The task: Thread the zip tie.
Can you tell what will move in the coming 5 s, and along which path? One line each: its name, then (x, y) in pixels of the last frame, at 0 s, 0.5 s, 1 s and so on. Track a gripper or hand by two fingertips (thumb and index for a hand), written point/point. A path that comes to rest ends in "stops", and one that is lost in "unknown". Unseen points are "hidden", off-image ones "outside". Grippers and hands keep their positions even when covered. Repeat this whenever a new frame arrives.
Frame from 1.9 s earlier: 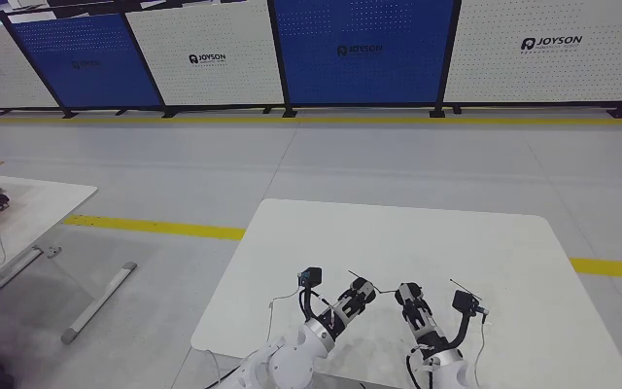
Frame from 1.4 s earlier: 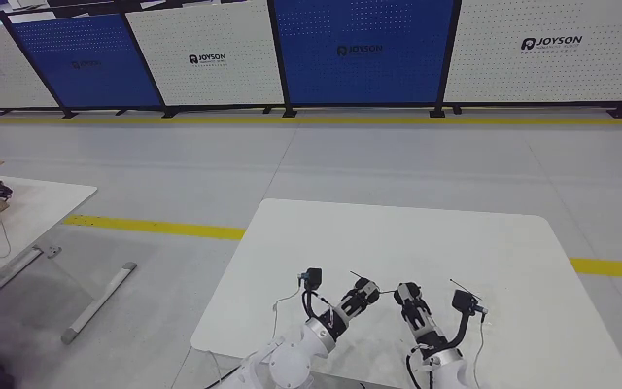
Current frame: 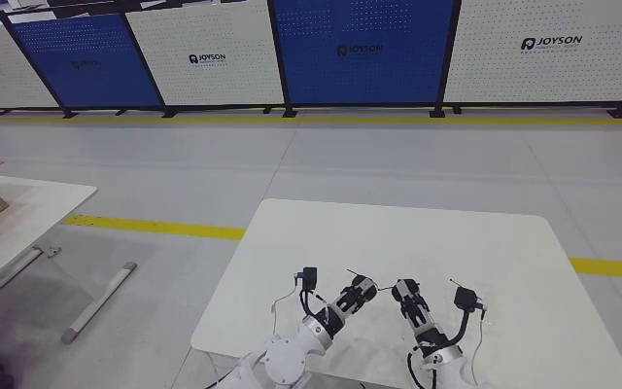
robot's right gripper: (397, 280)/(398, 280) (400, 280)/(400, 280) (400, 281)/(400, 281) (400, 281)/(400, 281) (396, 282)/(396, 282) (392, 280)/(396, 283) (398, 282)/(398, 282) (393, 282)/(393, 282) (394, 281)/(406, 291) (400, 283)/(400, 283) (396, 282)/(396, 283)

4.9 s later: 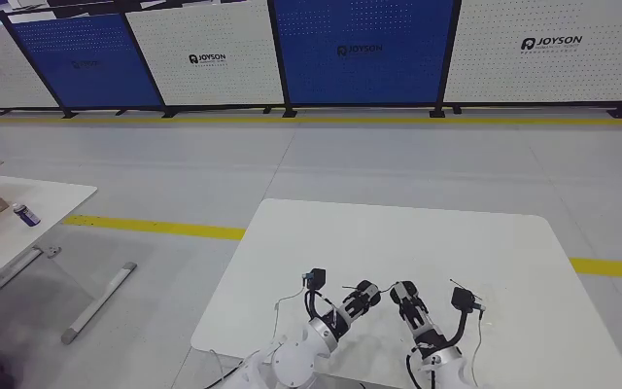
black zip tie: (362, 289) (359, 286) (360, 284) (361, 284) (363, 286) (357, 275) (356, 272) (356, 272) (359, 273) (362, 275) (364, 276)
black zip tie: (394, 285) (394, 285) (394, 285) (394, 285) (394, 285) (387, 272) (386, 268) (387, 268) (389, 269) (392, 272) (395, 275)
robot's left gripper: (378, 284)/(378, 284) (370, 284)/(377, 279) (366, 279)/(370, 276) (367, 281)/(373, 278) (371, 281)/(371, 281) (366, 271)/(367, 270) (363, 263)/(363, 263) (364, 265)/(364, 265) (364, 265)/(364, 265) (370, 269)/(370, 269) (373, 272)/(373, 272)
robot's right gripper: (396, 283)/(396, 283) (399, 282)/(399, 283) (400, 282)/(401, 282) (401, 282)/(401, 282) (401, 282)/(401, 282) (397, 279)/(407, 288) (397, 283)/(418, 297) (382, 292)/(418, 295) (379, 294)/(423, 290) (369, 288)/(401, 283) (377, 283)/(382, 282)

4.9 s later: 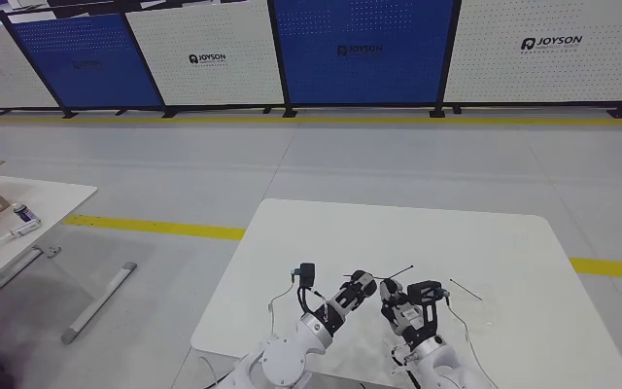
black zip tie: (395, 275) (395, 276) (395, 275) (393, 277) (390, 278) (390, 277) (395, 276) (386, 279) (386, 279) (380, 280) (373, 281)

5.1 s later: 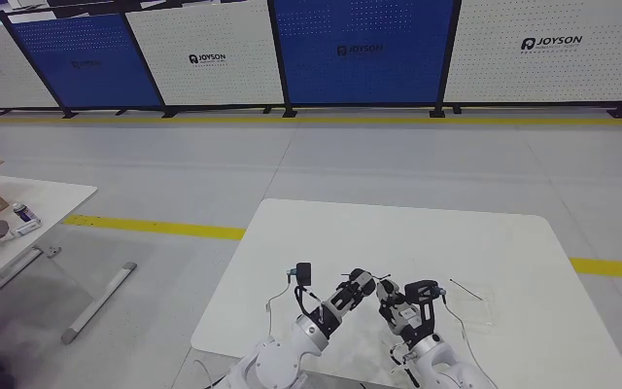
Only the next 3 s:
black zip tie: (361, 275) (361, 276) (362, 277) (356, 267) (350, 265) (345, 262) (337, 258)
black zip tie: (372, 281) (367, 283) (367, 284) (362, 273) (355, 272) (350, 268) (342, 264)
robot's left gripper: (371, 271)/(371, 271) (372, 272)/(372, 271) (373, 273)/(373, 273) (364, 262)/(364, 262) (357, 259)/(357, 259) (356, 258)/(356, 258) (336, 250)/(336, 249)
robot's right gripper: (377, 283)/(378, 283) (374, 284)/(375, 284) (374, 284)/(374, 284) (390, 284)/(419, 279) (433, 289)/(462, 287) (449, 281)/(472, 284) (545, 272)/(543, 291)

